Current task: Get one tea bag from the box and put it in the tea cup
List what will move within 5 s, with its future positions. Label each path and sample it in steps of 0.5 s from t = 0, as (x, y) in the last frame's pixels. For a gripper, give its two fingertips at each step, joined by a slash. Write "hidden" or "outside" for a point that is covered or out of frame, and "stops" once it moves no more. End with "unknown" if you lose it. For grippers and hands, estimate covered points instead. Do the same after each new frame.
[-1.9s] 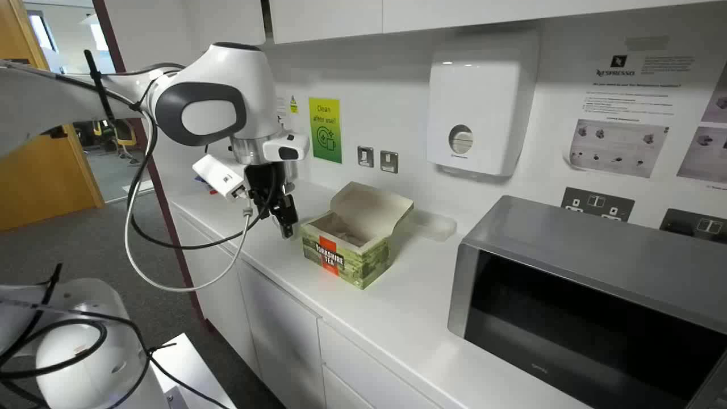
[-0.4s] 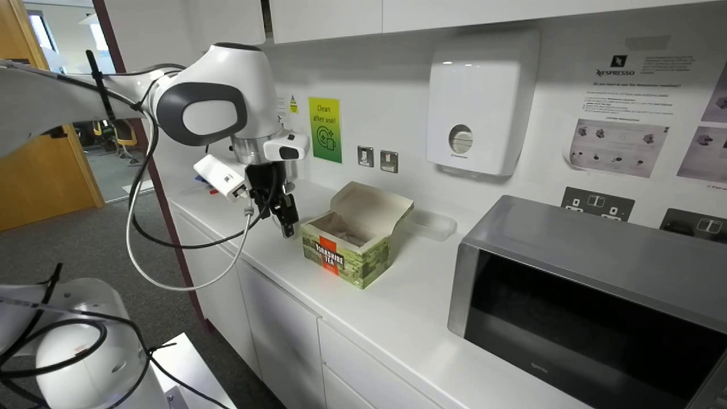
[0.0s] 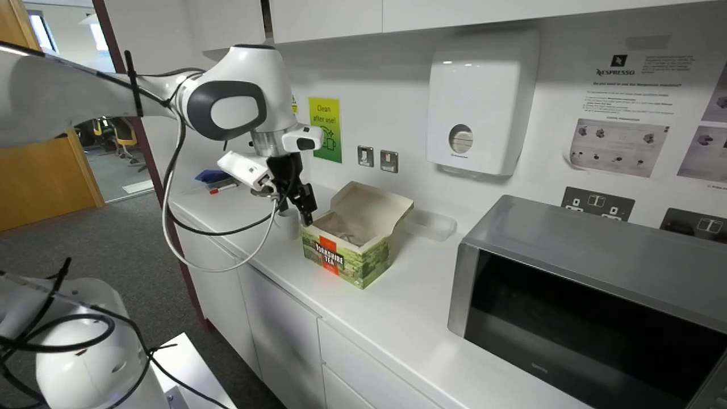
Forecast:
gripper: (309, 226)/(286, 212) (337, 215)/(312, 206) (356, 213)/(331, 205) (357, 215)/(332, 207) (349, 229)/(325, 218) (349, 230)/(327, 220) (352, 233)/(330, 222) (353, 237)/(331, 225) (352, 239)/(329, 227) (347, 244)/(330, 235) (341, 241)/(337, 239)

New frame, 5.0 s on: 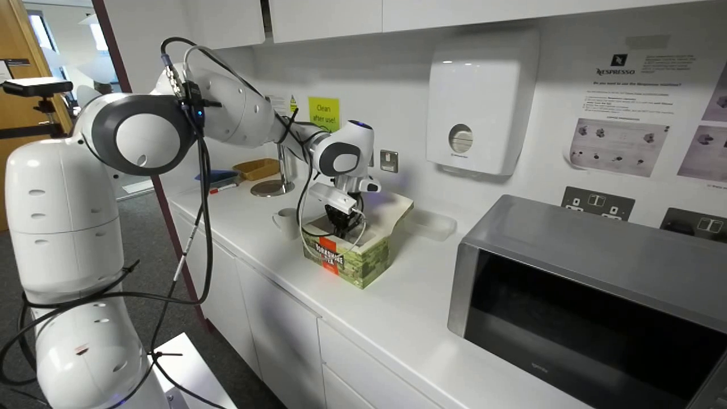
tea bag: (341, 240) (337, 231) (333, 222) (329, 214) (319, 209) (309, 204) (301, 206) (295, 206) (292, 206) stops
gripper: (341, 241)/(337, 239) (340, 236)/(340, 236) (335, 222)/(335, 222) (328, 205)/(327, 205) (315, 192)/(314, 192) (307, 195)/(307, 195) (301, 200)/(301, 200) (295, 201)/(294, 201) stops

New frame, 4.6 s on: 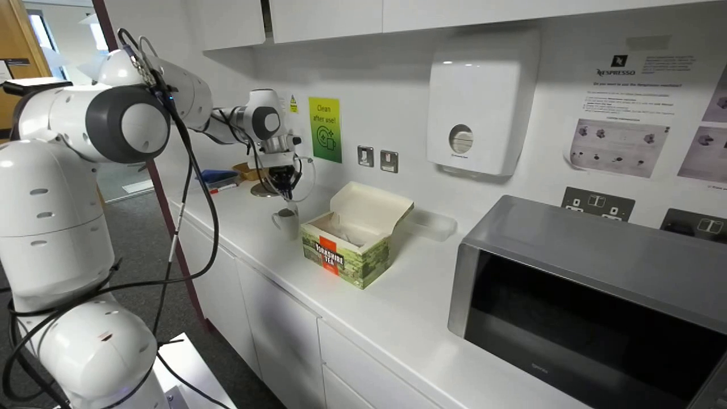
gripper: (290, 201)/(289, 201) (288, 197)/(288, 197) (288, 192)/(287, 192) (289, 192)/(289, 192) (290, 193)/(289, 193) (290, 198)/(290, 198) (291, 202)/(290, 202) (292, 205)/(292, 205) (296, 207)/(295, 207) (301, 207)/(294, 208) (306, 205)/(287, 208)

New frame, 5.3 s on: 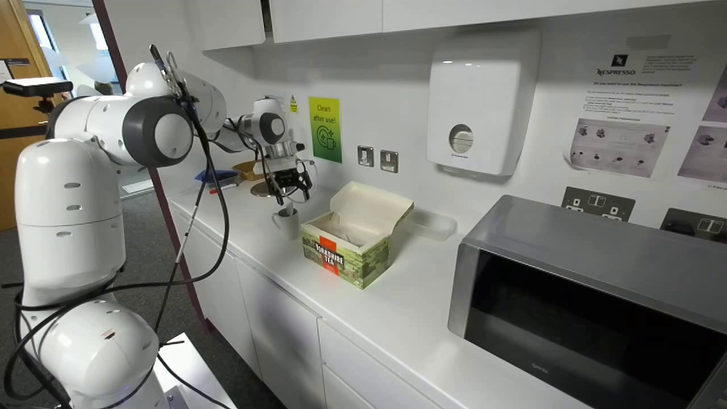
gripper: (307, 202)/(284, 205) (299, 202)/(285, 204) (292, 204)/(291, 204) (293, 206)/(293, 206) (293, 209)/(293, 209) (291, 211)/(291, 211) (288, 214)/(287, 214) (288, 216)/(287, 217) (290, 217)/(286, 218) (295, 212)/(278, 214) (294, 200)/(270, 203)

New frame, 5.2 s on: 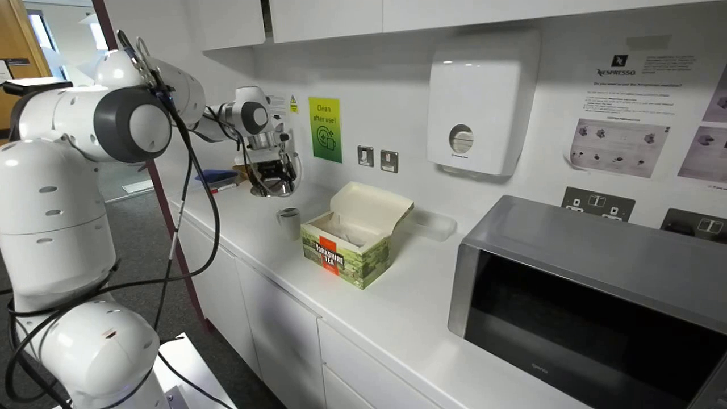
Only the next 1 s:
gripper: (291, 193)/(267, 197) (281, 174)/(256, 178) (282, 172)/(256, 175)

